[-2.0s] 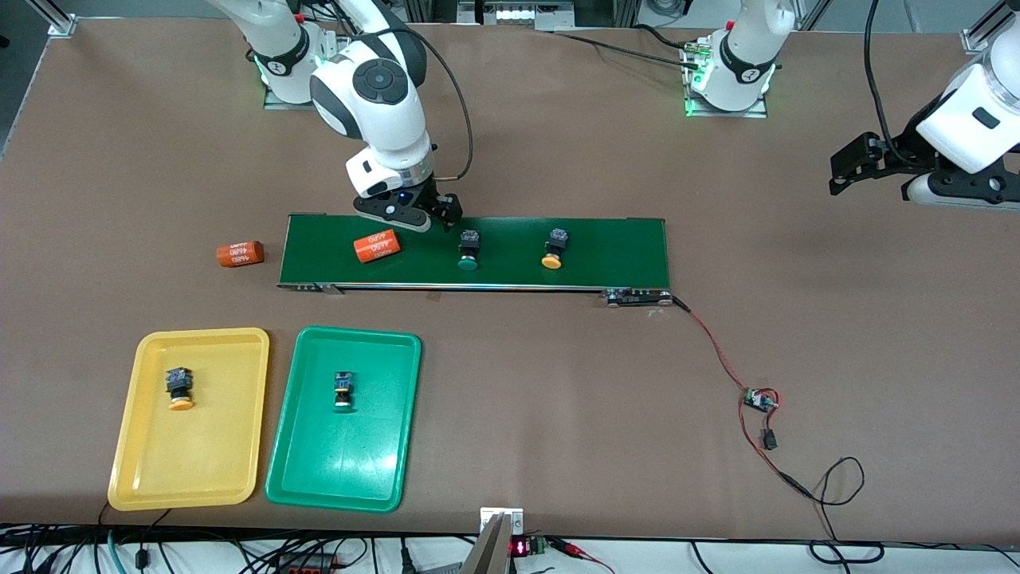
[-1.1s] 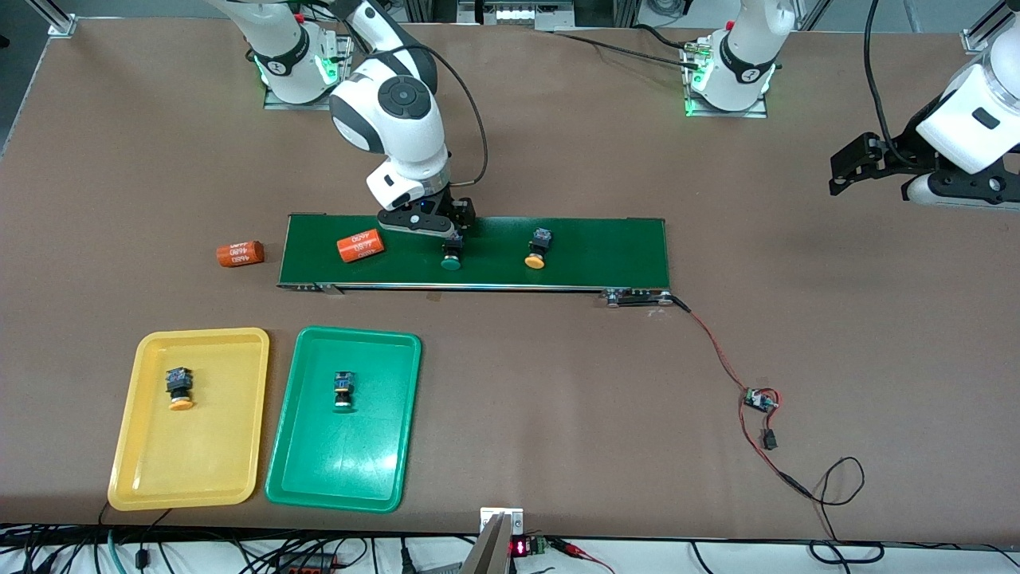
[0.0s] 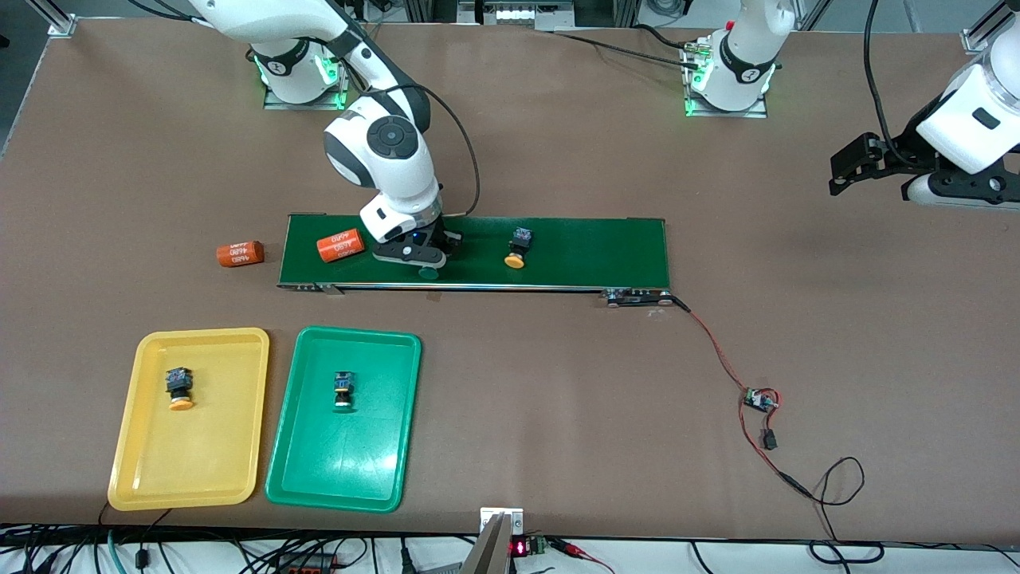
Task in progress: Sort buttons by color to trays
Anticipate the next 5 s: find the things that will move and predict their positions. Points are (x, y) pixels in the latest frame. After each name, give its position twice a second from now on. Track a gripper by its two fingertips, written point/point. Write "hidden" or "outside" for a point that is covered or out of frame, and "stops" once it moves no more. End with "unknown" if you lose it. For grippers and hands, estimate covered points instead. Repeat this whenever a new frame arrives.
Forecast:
green push button: (429, 258) (384, 297) (353, 337) (364, 352) (377, 365) (380, 372) (380, 377) stops
yellow push button: (518, 247) (509, 247) (500, 247) (490, 247) (481, 247) (471, 247) (462, 247) (452, 247) (441, 247) (435, 247) hidden
orange cylinder: (339, 246) hidden (324, 244) hidden hidden hidden hidden (266, 247) (258, 278) (255, 298) (258, 302)
robot's right gripper: (425, 257)/(443, 259) (381, 290)/(401, 292) (338, 342)/(358, 343) (369, 367)/(388, 367) (364, 379)/(382, 379) (356, 379)/(395, 379) (337, 351)/(383, 351) (330, 274)/(376, 279) (379, 237)/(422, 247) (407, 236)/(449, 244) (406, 240)/(446, 247)

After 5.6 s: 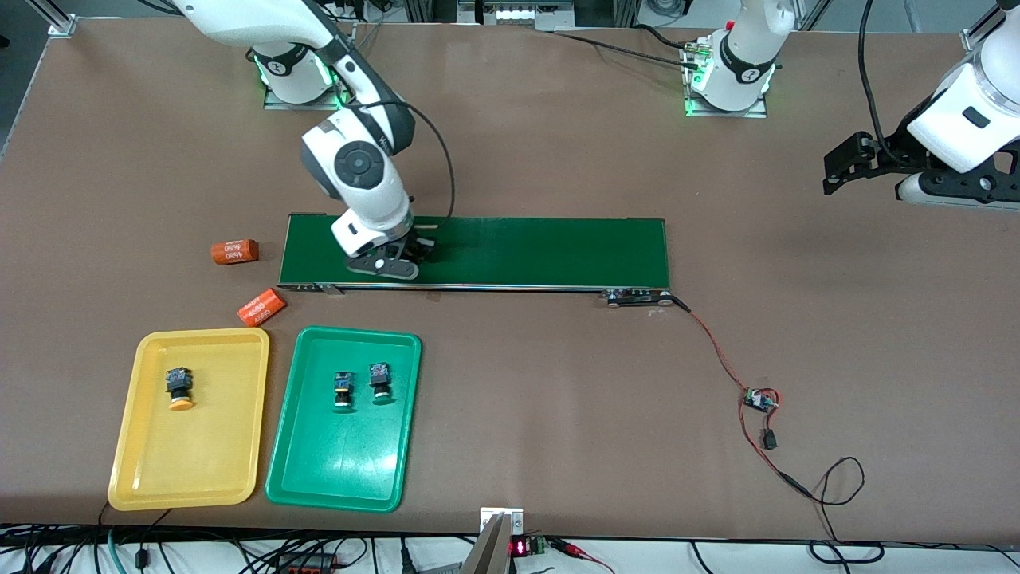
robot's right gripper: (399, 256)/(418, 259) (312, 302)/(334, 303) (207, 339)/(231, 338) (193, 386)/(216, 384) (211, 401)/(233, 398) (191, 404)/(240, 399) (151, 338)/(205, 341) (118, 242)/(177, 248) (103, 171)/(163, 178) (86, 165)/(145, 174) (84, 162)/(143, 170)

